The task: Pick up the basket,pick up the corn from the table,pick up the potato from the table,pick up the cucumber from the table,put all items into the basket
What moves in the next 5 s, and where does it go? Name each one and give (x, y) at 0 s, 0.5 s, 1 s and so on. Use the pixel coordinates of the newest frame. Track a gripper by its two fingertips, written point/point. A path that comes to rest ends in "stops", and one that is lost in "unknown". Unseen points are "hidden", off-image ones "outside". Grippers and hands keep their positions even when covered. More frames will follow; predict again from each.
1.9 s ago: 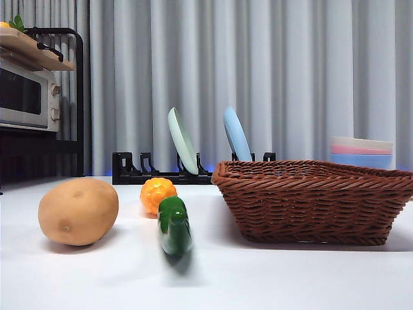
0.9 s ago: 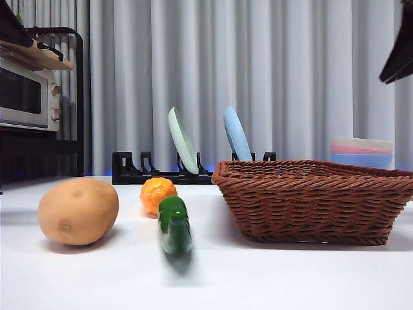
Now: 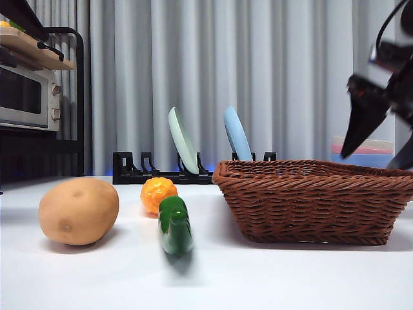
brown wicker basket: (315, 201) (322, 170) (326, 108) (326, 84) (315, 108) (268, 118) (236, 113) (261, 115) (280, 117) (283, 118) (276, 118)
orange-yellow corn cob: (158, 196) (158, 196) (158, 196) (155, 196) (151, 93) (171, 57) (203, 101) (228, 111) (245, 118) (250, 119) (240, 118)
tan potato: (79, 211) (79, 211) (79, 211) (79, 211) (79, 211) (79, 211) (79, 211) (79, 211) (79, 211) (77, 211) (101, 79)
left gripper: (14, 66)/(48, 39) (42, 91)/(84, 56) (108, 147)/(155, 122) (137, 186)/(180, 181) (132, 92)/(176, 94) (152, 55)/(198, 53) (177, 96)/(221, 89) outside (23, 139)/(99, 122) (50, 212)/(119, 208) outside
right gripper: (343, 157)/(385, 171) (345, 154)/(366, 158) (348, 94)/(357, 99) (349, 70)/(358, 75) (335, 90)/(343, 95) (295, 96)/(303, 100) (270, 88)/(278, 91) (290, 94)/(298, 98) (304, 100)/(312, 104) (307, 101)/(315, 105) (299, 100)/(307, 104)

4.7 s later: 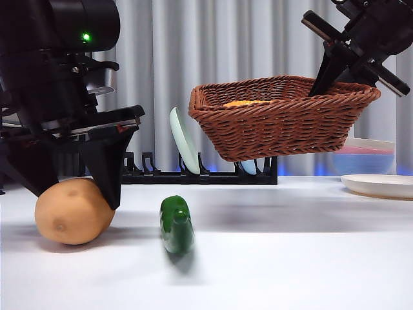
brown wicker basket: (283, 118) (270, 118) (235, 117) (241, 119) (274, 119) (290, 119) (302, 118) (306, 116) (246, 114) (231, 115) (212, 162)
orange-yellow corn cob: (250, 119) (233, 117) (192, 111) (199, 114) (236, 119) (254, 121) (268, 120) (272, 118) hidden hidden (176, 156)
tan potato: (75, 211) (119, 1) (214, 66) (217, 93) (249, 101) (265, 103) (278, 103) (282, 102) (219, 93) (203, 89) (201, 143)
green cucumber: (176, 226) (176, 226) (176, 226) (176, 226) (176, 226) (176, 226) (176, 226) (109, 209) hidden (179, 96) (171, 153)
left gripper: (55, 210)/(116, 209) outside (192, 71)/(239, 56) (183, 95)/(239, 73) outside (130, 181)/(208, 151) (140, 219)/(204, 206) (117, 219)/(147, 226) outside (168, 89)/(196, 77) outside
right gripper: (307, 101)/(315, 105) (294, 99)/(301, 103) (264, 91)/(272, 95) (269, 93)/(277, 97) (298, 100)/(306, 104) (313, 102)/(320, 106) (326, 102)/(334, 106) (330, 100)/(338, 104) (275, 88)/(283, 92) (261, 86)/(269, 90) (256, 137)/(263, 141)

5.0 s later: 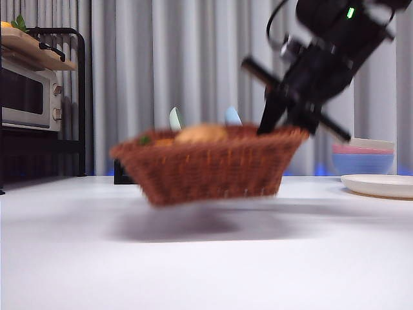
brown wicker basket: (212, 164) (205, 200) stops
orange-yellow corn cob: (176, 156) (171, 191) stops
tan potato: (201, 145) (203, 180) stops
green cucumber: (171, 156) (184, 189) stops
right gripper: (256, 139)/(263, 143) (249, 156)/(287, 169) (298, 33)/(319, 45) (327, 4)/(331, 11) (356, 35)/(359, 39) (363, 43)/(366, 46) (363, 43)/(366, 46) (363, 43)/(366, 46) (363, 44)/(366, 47) (363, 44)/(367, 47) (370, 40)/(373, 44)

